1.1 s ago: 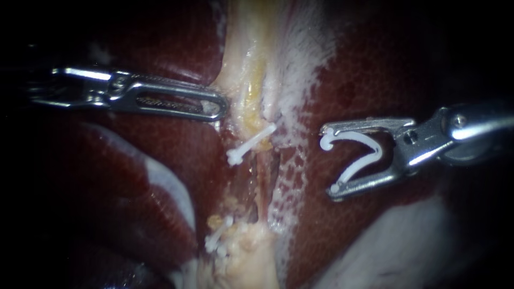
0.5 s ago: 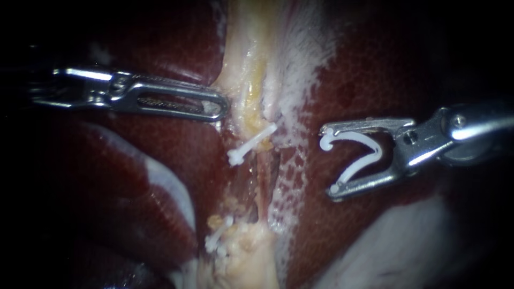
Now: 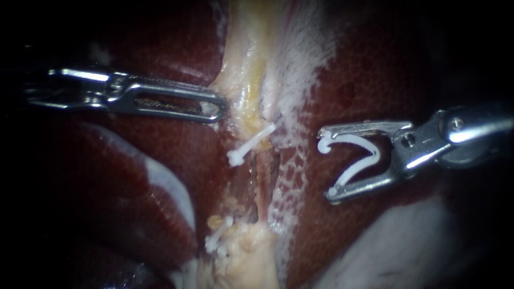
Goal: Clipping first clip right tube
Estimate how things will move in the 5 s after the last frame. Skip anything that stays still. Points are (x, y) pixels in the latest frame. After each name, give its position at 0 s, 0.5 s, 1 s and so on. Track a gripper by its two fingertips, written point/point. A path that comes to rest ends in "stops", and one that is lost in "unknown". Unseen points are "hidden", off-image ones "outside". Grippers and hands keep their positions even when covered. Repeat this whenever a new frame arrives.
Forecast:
white surgical clip: (350, 158) (342, 166) (332, 174) (313, 183) (294, 191) (279, 200) (269, 209) (261, 223) (256, 234) (252, 236) (251, 234)
pale gallbladder with clipped duct: (249, 70) (240, 66) (232, 64) (225, 71) (218, 78) (215, 81) stops
left gripper: (226, 113)/(227, 104) (207, 98)/(209, 90) (190, 88)/(192, 80) (181, 100)/(182, 92) (172, 112)/(172, 104) (167, 117)/(168, 110) stops
right gripper: (320, 133)/(328, 197) (313, 140)/(321, 206) (303, 148)/(312, 213) (285, 160)/(293, 221) (266, 172)/(275, 229) (252, 184)/(261, 237) (242, 197)/(251, 245) (235, 214)/(247, 258) (230, 227)/(242, 269) (225, 229)/(234, 268) (225, 231)/(232, 260)

